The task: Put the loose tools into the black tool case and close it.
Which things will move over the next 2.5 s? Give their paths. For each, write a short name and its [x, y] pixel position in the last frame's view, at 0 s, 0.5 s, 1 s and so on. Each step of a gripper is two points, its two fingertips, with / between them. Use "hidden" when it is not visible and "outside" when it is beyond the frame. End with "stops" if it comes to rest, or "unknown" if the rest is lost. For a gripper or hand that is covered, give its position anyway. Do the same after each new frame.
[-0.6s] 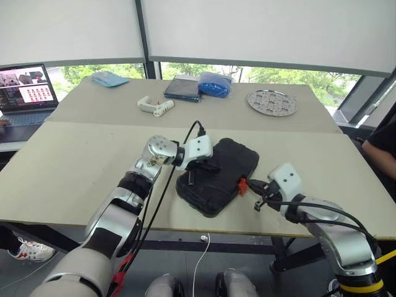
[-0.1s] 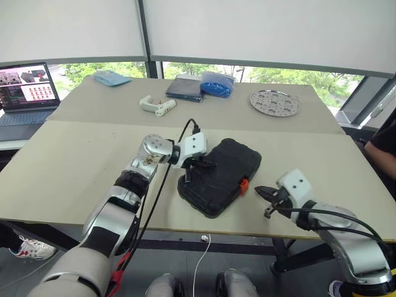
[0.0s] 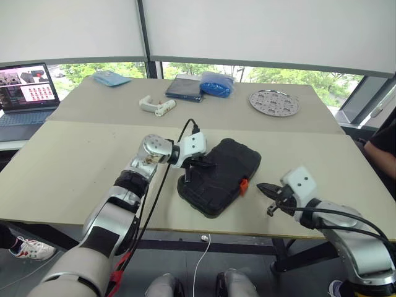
right gripper: [257, 186]/[257, 184] [254, 190]/[255, 188] [252, 193]/[253, 191] [249, 195]/[250, 193] [245, 190]/[246, 189] [243, 187]/[244, 186]

